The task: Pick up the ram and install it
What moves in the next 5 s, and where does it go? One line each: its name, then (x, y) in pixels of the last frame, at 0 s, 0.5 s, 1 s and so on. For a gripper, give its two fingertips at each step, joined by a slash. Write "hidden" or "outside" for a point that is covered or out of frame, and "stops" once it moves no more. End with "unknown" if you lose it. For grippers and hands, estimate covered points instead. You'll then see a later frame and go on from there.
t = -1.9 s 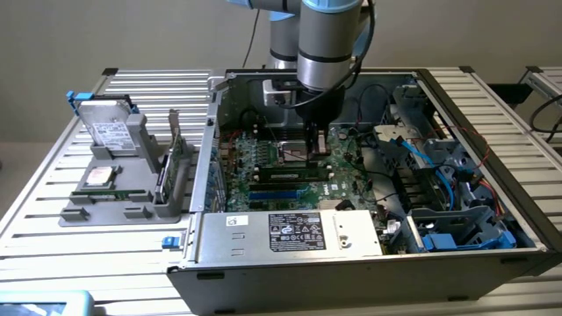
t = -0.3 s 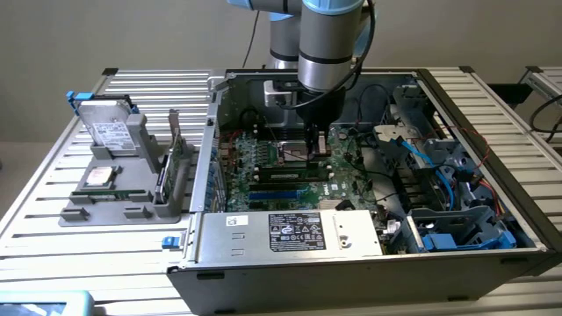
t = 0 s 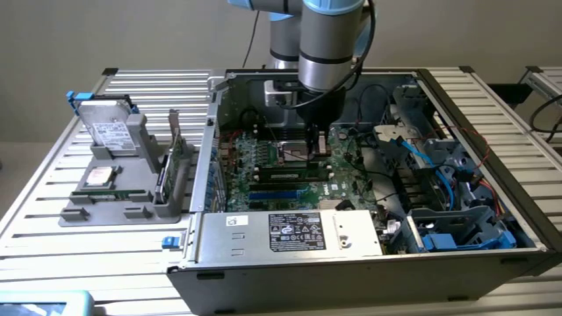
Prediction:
gripper: (311, 168)/(311, 169) (312, 168)/(312, 169) (311, 169)/(311, 169) (311, 169)/(311, 169) (311, 170)/(311, 170) (311, 170)/(311, 170) (311, 170)/(311, 170) (308, 168)/(308, 168) (300, 168)/(300, 168) (291, 168)/(291, 168) (286, 169)/(286, 169)

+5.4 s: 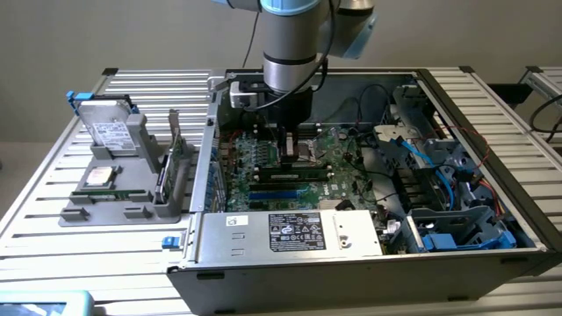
gripper: (285, 169)/(285, 170) (285, 169)/(285, 169) (285, 169)/(285, 169) (285, 170)/(285, 170) (285, 171)/(285, 171) (285, 171)/(285, 171) (287, 167)/(287, 167) (291, 166)/(291, 166) (295, 165)/(295, 166) stops

